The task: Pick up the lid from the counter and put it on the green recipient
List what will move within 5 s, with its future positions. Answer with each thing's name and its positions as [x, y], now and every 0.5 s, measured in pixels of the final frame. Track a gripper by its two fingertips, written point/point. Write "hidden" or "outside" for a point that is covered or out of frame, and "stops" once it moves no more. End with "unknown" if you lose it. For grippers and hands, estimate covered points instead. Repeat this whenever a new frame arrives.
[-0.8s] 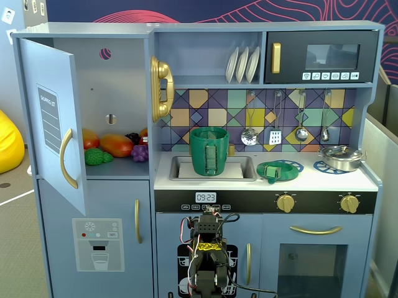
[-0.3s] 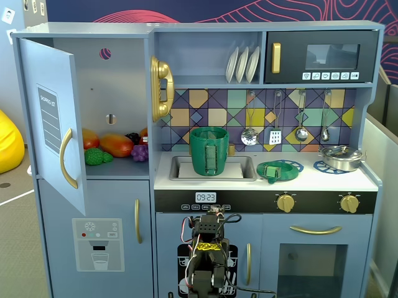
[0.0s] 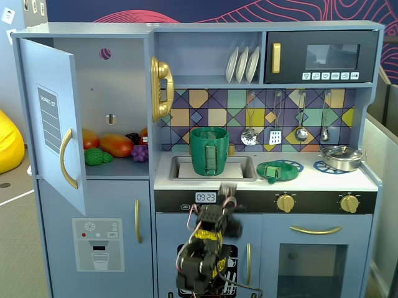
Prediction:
green round lid: [277, 171] [277, 171] [277, 171] [277, 171] [277, 171] [273, 164] [262, 146] [252, 127] [215, 119] [209, 124] [209, 130]
black robot gripper: [225, 207]/[235, 209] [250, 184]/[269, 189] [259, 177]/[277, 182] [264, 172]/[281, 176] [265, 170]/[279, 172] [263, 163]/[274, 165] [254, 145]/[264, 147] [244, 127]/[255, 129] [210, 119]/[221, 120] [205, 123]/[216, 124] [205, 131]/[216, 131]

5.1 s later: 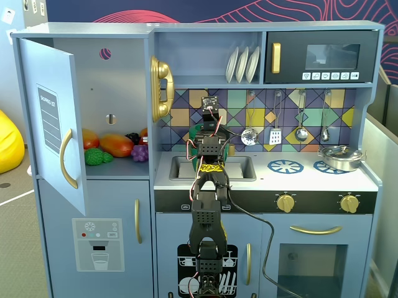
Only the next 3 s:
black robot gripper: [205, 132]/[216, 133] [204, 136]/[217, 136] [204, 139]/[219, 140] [204, 160]/[219, 161] [207, 207]/[215, 207] [207, 217]/[214, 217] [207, 219]/[213, 219]

